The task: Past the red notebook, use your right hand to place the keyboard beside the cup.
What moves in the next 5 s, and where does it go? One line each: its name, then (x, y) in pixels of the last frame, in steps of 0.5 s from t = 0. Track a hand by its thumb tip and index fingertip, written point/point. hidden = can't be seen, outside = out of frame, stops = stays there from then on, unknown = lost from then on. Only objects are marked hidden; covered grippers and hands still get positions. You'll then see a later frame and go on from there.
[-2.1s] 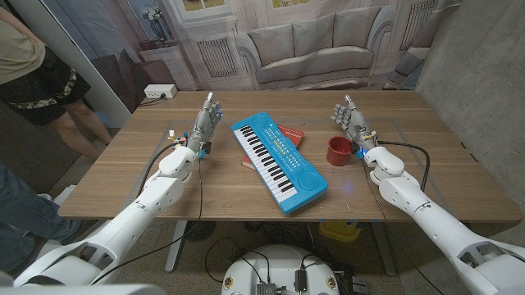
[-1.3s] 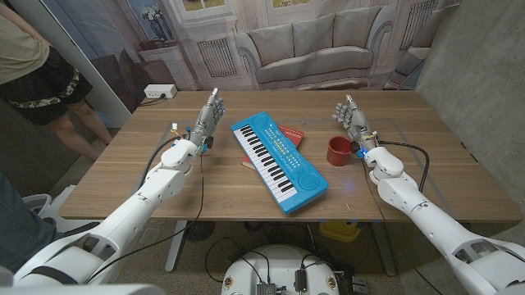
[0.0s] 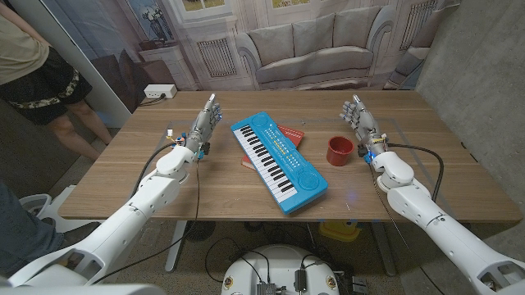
right robot hand: (355, 95)/(345, 102) (357, 97)/(347, 103) (359, 98)/(350, 104) (364, 100)/(353, 106) (368, 102)/(356, 107) (370, 103)/(357, 109) (373, 105)/(358, 111) (379, 107)/(361, 112) (381, 111)/(362, 116) (383, 114)/(361, 120) (379, 119)/(358, 127)

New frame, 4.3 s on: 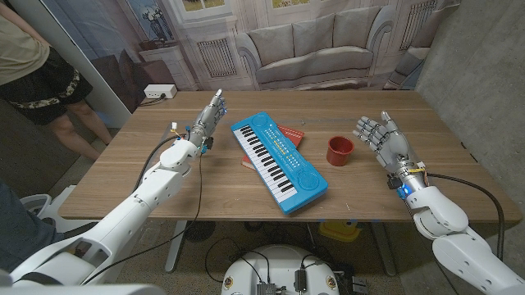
left robot hand: (221, 89)/(224, 98) (221, 88)/(225, 97) (221, 87)/(225, 96) (221, 86)/(226, 95) (221, 84)/(226, 92) (222, 83)/(227, 92) (223, 82)/(228, 91) (223, 81)/(229, 89) stops
right robot hand: (384, 112)/(363, 117) (381, 117)/(359, 124) (377, 122)/(356, 131) (374, 126)/(353, 137) (371, 130)/(350, 143) (370, 135)/(349, 149) (369, 141)/(349, 157) (368, 148)/(349, 165) (366, 153)/(346, 171) (366, 157)/(345, 177) (362, 160)/(342, 181)

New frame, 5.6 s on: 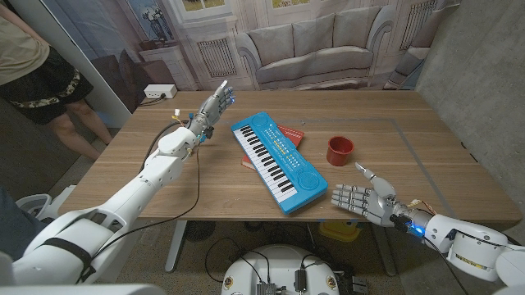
right robot hand: (355, 164)/(336, 186) (350, 166)/(333, 187) (346, 168)/(330, 188) (343, 167)/(327, 188) (339, 167)/(325, 188) (335, 168)/(322, 188) (331, 169)/(321, 188) (327, 170)/(319, 188) (324, 171)/(318, 188) (321, 172)/(316, 188) (319, 173)/(315, 189)

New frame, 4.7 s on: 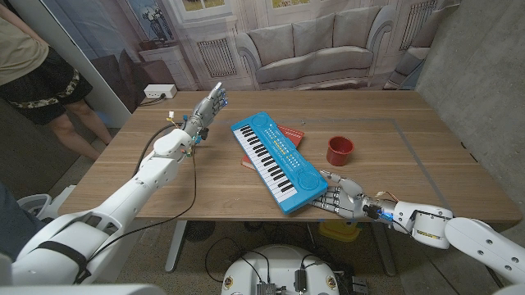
right robot hand: (320, 172)/(316, 188) (318, 173)/(314, 189) (315, 174)/(313, 189) (312, 174)/(311, 189) stops

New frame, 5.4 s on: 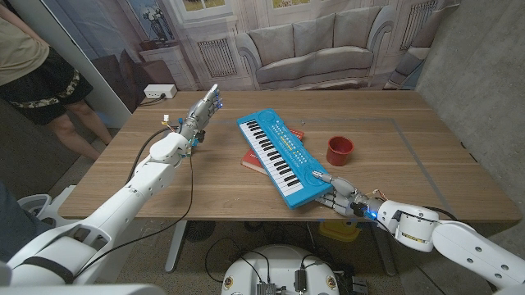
blue toy keyboard: (283, 155) (285, 154) (288, 152) (293, 150) (299, 149) (305, 149) (312, 149) (318, 149) (324, 148) (331, 148) (338, 149)
left robot hand: (217, 84)/(219, 91) (217, 83)/(220, 90) (219, 82)/(221, 89) (221, 81)/(223, 88) (222, 80)/(224, 87) stops
right robot hand: (313, 173)/(313, 187) (315, 171)/(315, 185) (318, 170)/(318, 184) (322, 169)/(322, 184) (327, 169)/(326, 184) (332, 170)/(331, 184) (337, 171)/(336, 186) (343, 172)/(341, 186) (348, 172)/(346, 186) (355, 173)/(353, 187) (362, 174)/(359, 188)
human hand: outside outside outside outside outside outside outside (39, 89)/(53, 95) (68, 109)/(77, 113) (86, 124)/(92, 127) (85, 125)/(91, 128)

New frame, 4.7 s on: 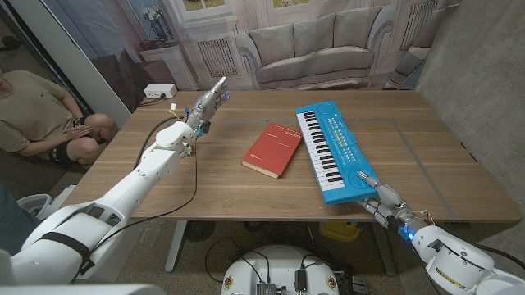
blue toy keyboard: (334, 148) (341, 149) (347, 149) (351, 151) (351, 150) (350, 147) stops
right robot hand: (358, 173)/(355, 187) (364, 175)/(361, 188) (370, 177)/(366, 190) (373, 178)/(368, 191) (374, 177)/(369, 190) (373, 172)/(369, 185) stops

